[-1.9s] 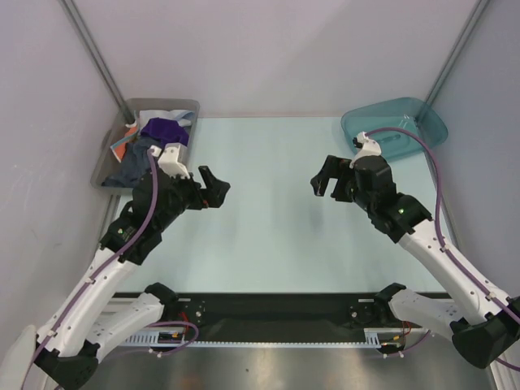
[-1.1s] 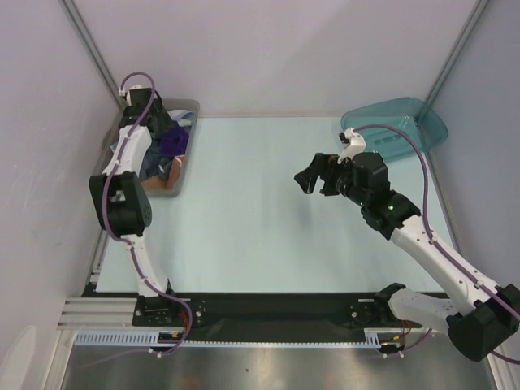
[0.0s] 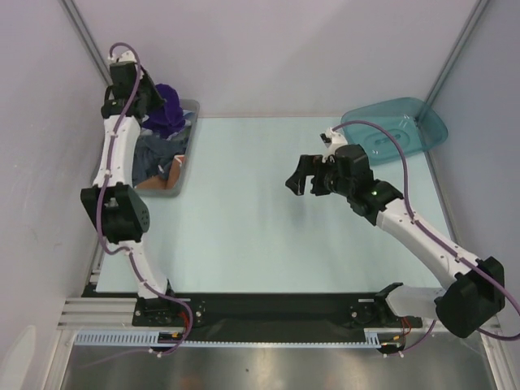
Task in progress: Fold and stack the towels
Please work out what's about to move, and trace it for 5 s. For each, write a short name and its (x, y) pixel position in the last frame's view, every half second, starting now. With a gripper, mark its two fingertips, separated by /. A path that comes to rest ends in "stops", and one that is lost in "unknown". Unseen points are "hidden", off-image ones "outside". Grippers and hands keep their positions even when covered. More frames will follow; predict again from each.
purple towel: (164, 112) (251, 186) (274, 221) (279, 235) (284, 210) (291, 198) (294, 201) (295, 201) stops
robot's left gripper: (162, 100)/(162, 100) (249, 168)/(252, 168) (231, 224)/(249, 223) (247, 213)/(259, 211) (261, 193)/(261, 193) (241, 175)/(241, 175) (235, 214)/(235, 214) (245, 174)/(245, 174) (260, 171)/(260, 171) (265, 177)/(265, 177) (266, 177)/(266, 177)
robot's right gripper: (287, 183)/(310, 180) (300, 175)/(325, 174) (305, 209)/(322, 209) (304, 205)/(310, 205) (304, 173)/(304, 173) (336, 190)/(336, 190) (309, 190)/(318, 191) (288, 182)/(299, 179) (280, 183)/(284, 172) (270, 179)/(270, 165) (265, 180)/(265, 180)

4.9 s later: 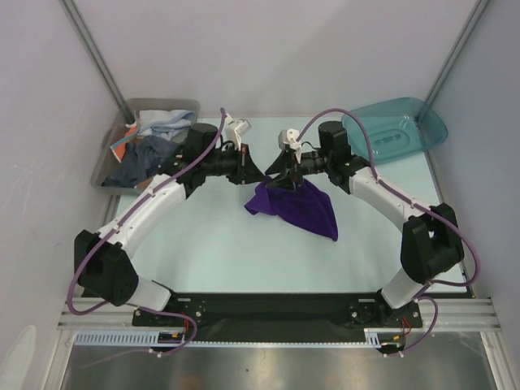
purple towel: (297, 205) (299, 201) (301, 198) (301, 198) (301, 197) (296, 156) (294, 177) (287, 188) (275, 172) (284, 169) (281, 177)
robot's left gripper: (265, 178)/(265, 178) (246, 163)/(261, 165) (246, 202)/(258, 201) (253, 198)/(263, 197) (258, 189)/(258, 189) (233, 130)/(233, 130) (224, 139)/(224, 139) (234, 109)/(234, 109) (230, 101)/(230, 101) (223, 115)/(223, 115) (197, 148)/(197, 148)
robot's right gripper: (265, 185)/(265, 174) (284, 165)/(284, 165) (312, 157)/(312, 157) (313, 157)/(313, 157) (316, 156)/(316, 156) (359, 115)/(359, 115) (370, 132)/(370, 132) (326, 114)/(326, 114) (315, 105)/(315, 105) (338, 100)/(338, 100) (359, 164)/(359, 164)

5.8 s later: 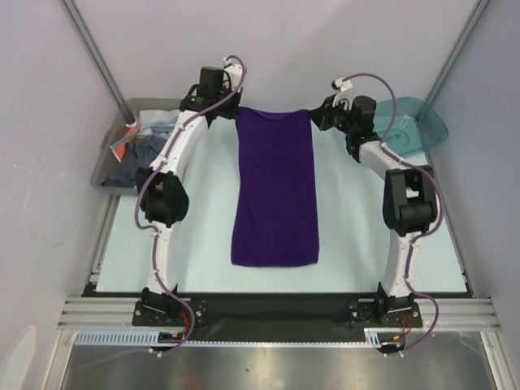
purple towel: (276, 190) (276, 198) (276, 206) (276, 212) stops
robot's left gripper: (238, 111)/(238, 111) (236, 121)/(236, 121) (234, 147)/(234, 147) (235, 193)/(235, 193) (235, 218)/(235, 218) (232, 233)/(236, 235) (226, 230)/(242, 233) (227, 242)/(240, 242) (235, 240)/(235, 240) stops
robot's right gripper: (308, 112)/(308, 112) (311, 116)/(311, 116) (317, 143)/(317, 143) (319, 177)/(319, 177) (319, 209)/(319, 209) (321, 227)/(324, 227) (321, 228)/(329, 230) (317, 234)/(324, 237) (317, 239)/(318, 239) (318, 240)/(323, 241) (320, 244)/(322, 245)

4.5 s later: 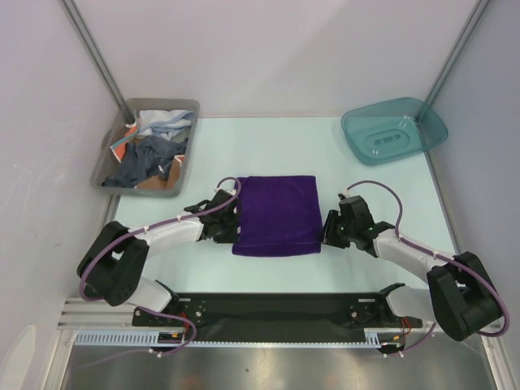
robot's left gripper: (235, 240)/(235, 240) (232, 241)/(232, 241) (222, 239)/(234, 238) (231, 240)/(234, 240) (229, 239)/(229, 239) (227, 236)/(234, 236) (230, 240)/(232, 239) (228, 240)/(232, 240) (228, 239)/(231, 239) (229, 239)/(231, 239) (229, 233)/(229, 233)

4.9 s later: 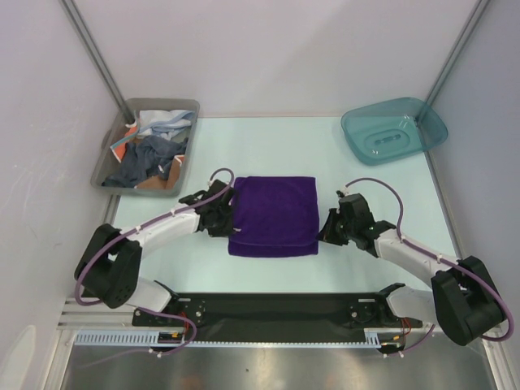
purple towel: (275, 217) (273, 218) (272, 221) (272, 223) (273, 226) (274, 227) (276, 228) (276, 229) (275, 229) (277, 228) (280, 225)
robot's left gripper: (230, 235)/(230, 235) (227, 233)/(227, 233) (226, 249)/(226, 249) (227, 251)/(227, 251) (226, 252)/(226, 252) (225, 262)/(225, 262) (222, 256)/(234, 254) (223, 182)/(236, 181) (231, 181)/(242, 182) (238, 187)/(239, 187) (231, 185)/(234, 185)
robot's right gripper: (317, 237)/(317, 237) (317, 236)/(317, 236) (320, 247)/(320, 247) (320, 248)/(320, 248) (322, 252)/(322, 252) (325, 262)/(325, 262) (322, 257)/(328, 259) (320, 181)/(328, 181) (314, 184)/(322, 182) (315, 189)/(316, 189) (321, 186)/(321, 186)

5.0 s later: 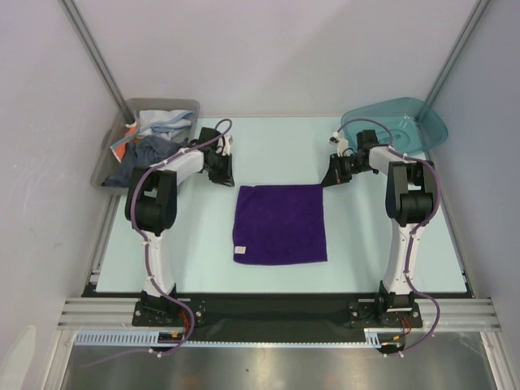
purple towel: (280, 225) (280, 225) (280, 224) (281, 222) (281, 220) (281, 219) (281, 219) (282, 217) (285, 199) (286, 168) (291, 174)
robot's left gripper: (231, 185)/(234, 185) (237, 183)/(244, 182) (240, 187)/(244, 186) (239, 181)/(239, 181) (231, 179)/(241, 176) (234, 179)/(241, 178) (236, 180)/(242, 179) (241, 180)/(241, 180) (241, 161)/(241, 161) (237, 135)/(237, 135) (236, 155)/(236, 155)
robot's right gripper: (321, 186)/(321, 186) (321, 185)/(321, 185) (321, 184)/(321, 184) (323, 183)/(323, 183) (323, 182)/(323, 182) (323, 182)/(323, 182) (323, 182)/(323, 182) (323, 181)/(323, 181) (328, 160)/(328, 160) (340, 137)/(340, 137) (347, 153)/(347, 153)

